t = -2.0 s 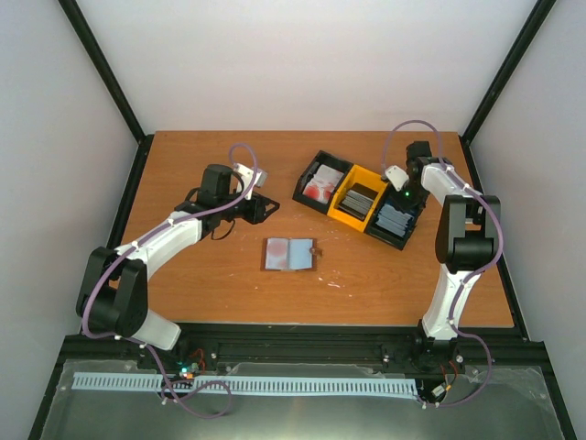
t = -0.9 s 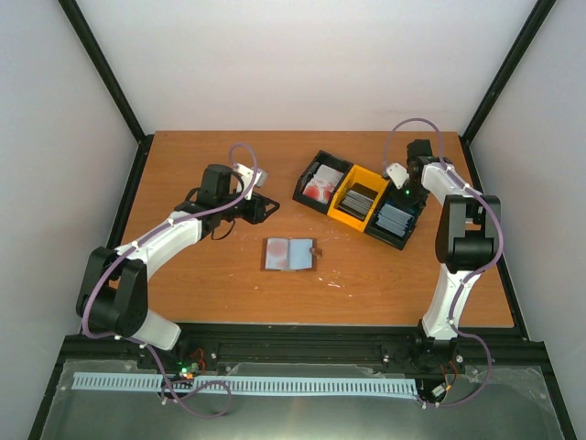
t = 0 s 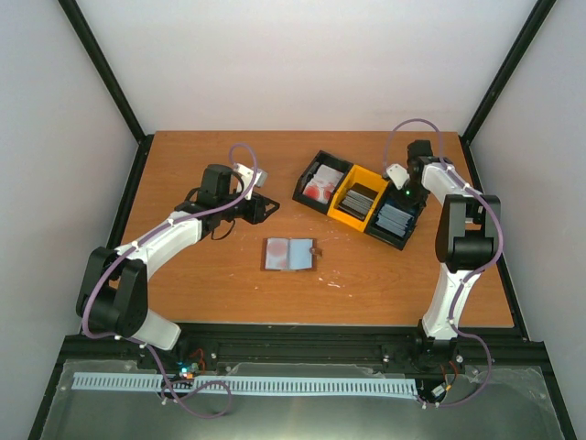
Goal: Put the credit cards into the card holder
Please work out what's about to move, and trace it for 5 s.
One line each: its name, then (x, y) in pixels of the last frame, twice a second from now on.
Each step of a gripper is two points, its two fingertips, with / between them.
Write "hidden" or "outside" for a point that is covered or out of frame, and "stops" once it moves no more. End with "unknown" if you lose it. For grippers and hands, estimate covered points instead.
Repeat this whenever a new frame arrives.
robot's left gripper: (270, 201)/(278, 205) (270, 201)/(278, 205) (270, 202)/(278, 206) (270, 202)/(278, 206) (270, 202)/(279, 206) (270, 202)/(279, 206) (270, 203)/(279, 206) (270, 203)/(279, 206) (270, 202)/(278, 206) (269, 182)/(281, 184) (270, 184)/(281, 186)
robot's right gripper: (397, 207)/(405, 201) (395, 207)/(403, 201) (397, 206)/(406, 200) (398, 205)/(406, 199) (395, 207)/(404, 201) (399, 204)/(407, 198) (403, 198)/(407, 196) (406, 194)/(407, 193) (404, 185)/(406, 184) (425, 152)/(439, 153) (417, 171)/(427, 175)

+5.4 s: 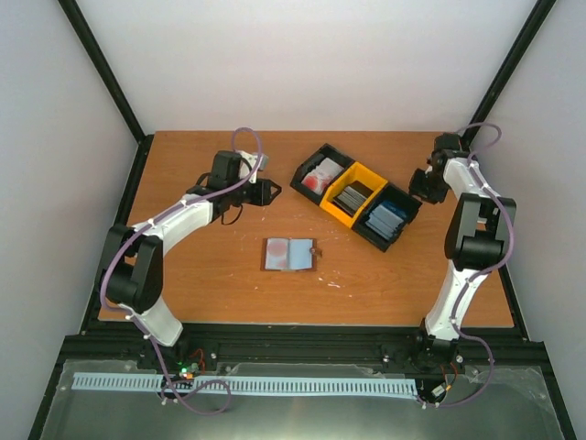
blue credit card: (395, 210) (387, 220) (385, 223) stops
robot's left gripper: (269, 187)/(280, 189) (266, 192)/(277, 194) (263, 197)/(274, 199) (262, 199)/(273, 201) (261, 200)/(272, 201) (261, 202)/(272, 204) stops
robot's right gripper: (410, 194)/(420, 199) (400, 204)/(411, 208) (376, 219)/(396, 218) (371, 227)/(390, 222) (365, 229)/(380, 226) (372, 229)/(374, 228) (377, 220)/(381, 218) (372, 226)/(381, 222) (373, 225)/(383, 221) (372, 226)/(384, 222) (377, 225)/(389, 221)

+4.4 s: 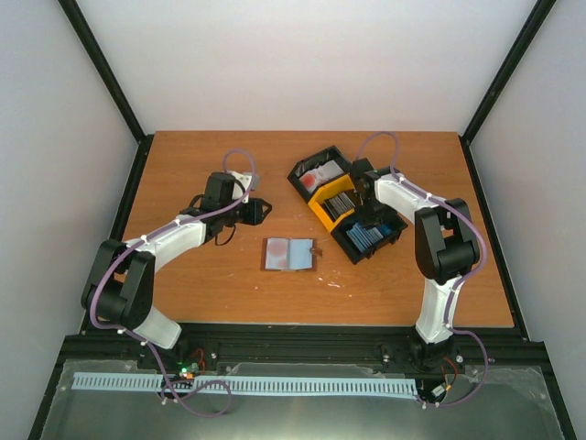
blue credit card: (381, 227) (383, 226) (385, 225) (385, 225) (385, 225) (387, 223) (387, 223) (386, 224) (384, 222) (354, 218) (300, 242)
robot's left gripper: (260, 205)/(271, 207) (260, 206)/(271, 207) (260, 206)/(271, 207) (260, 207)/(271, 208) (261, 207)/(271, 208) (261, 206)/(271, 208) (261, 206)/(271, 207) (261, 206)/(272, 207) (260, 203)/(271, 205) (249, 197)/(267, 200) (257, 232)/(271, 232)
robot's right gripper: (372, 226)/(384, 222) (375, 225)/(387, 221) (380, 223)/(391, 219) (380, 224)/(393, 221) (381, 224)/(393, 221) (389, 217)/(397, 215) (391, 217)/(395, 215) (390, 221)/(394, 220) (388, 219)/(389, 219) (365, 201)/(365, 201) (300, 243)/(300, 243)

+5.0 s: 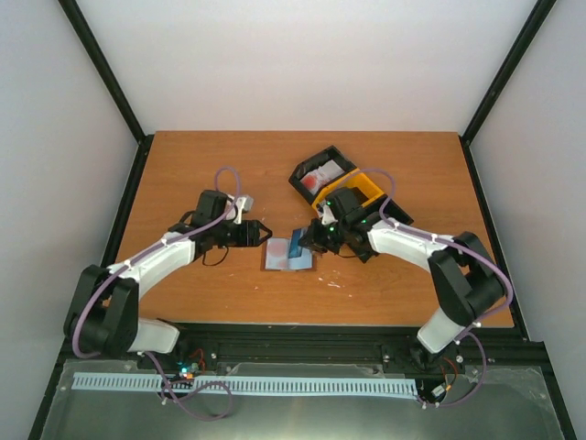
blue credit card: (296, 244) (295, 250) (291, 250) (291, 252) (293, 254) (292, 253) (291, 252) (287, 248) stops
robot's left gripper: (257, 234)/(271, 233) (257, 253)/(267, 251) stops
robot's right gripper: (300, 243)/(300, 243) (298, 250)/(298, 250) (294, 250)/(295, 250) (294, 252)/(294, 252) (299, 254)/(299, 254) (295, 252)/(296, 252) (293, 250)/(293, 250) (289, 248)/(289, 248) (285, 244)/(287, 245) (291, 239)/(297, 241) (288, 242)/(295, 243)

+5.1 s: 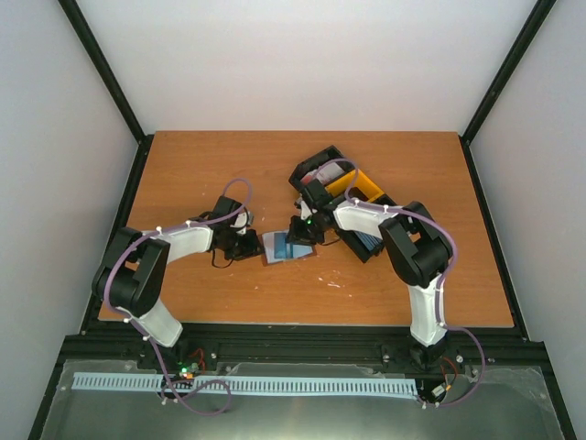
brown card holder with clear sleeves: (287, 247) (286, 246) (285, 245) (284, 244) (283, 243) (284, 243) (285, 244) (285, 243) (285, 242) (287, 238) (290, 234)
robot's left gripper: (258, 253)/(265, 251) (259, 253)/(265, 251) (259, 253)/(265, 251) (232, 220)/(255, 216) (215, 235)/(243, 228) (234, 265)/(256, 253) (241, 265)/(260, 250) (252, 260)/(267, 246) (257, 251)/(270, 239) (263, 243)/(275, 235) (271, 233)/(280, 227)
robot's right gripper: (286, 242)/(292, 243) (277, 241)/(282, 242) (275, 238)/(281, 238) (296, 220)/(308, 220) (302, 228)/(316, 228) (300, 232)/(313, 231) (300, 235)/(314, 233) (300, 237)/(312, 235) stops

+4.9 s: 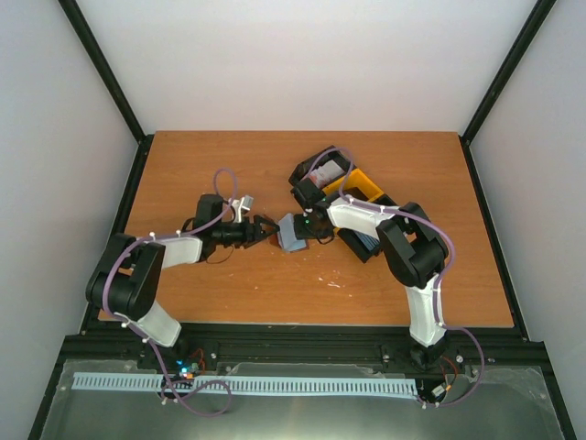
brown card holder with clear sleeves: (289, 234) (291, 234) (293, 234) (298, 234) (303, 234) (305, 235) (307, 235) (310, 235) stops
robot's left gripper: (269, 234)/(279, 228) (274, 231)/(283, 225) (276, 228)/(284, 224) (283, 224)/(292, 221) (290, 226)/(300, 224) (292, 226)/(301, 224) (294, 226)/(301, 225) (295, 228)/(302, 226) (297, 230)/(304, 228) (304, 229)/(311, 228) (308, 232)/(314, 231)
robot's right gripper: (298, 235)/(310, 235) (299, 234)/(311, 234) (306, 234)/(317, 236) (312, 234)/(323, 236) (319, 233)/(331, 235) (320, 233)/(333, 235) (311, 229)/(326, 231) (324, 231)/(335, 232) (333, 235)/(340, 235) (336, 240)/(338, 240) (334, 238)/(334, 238)

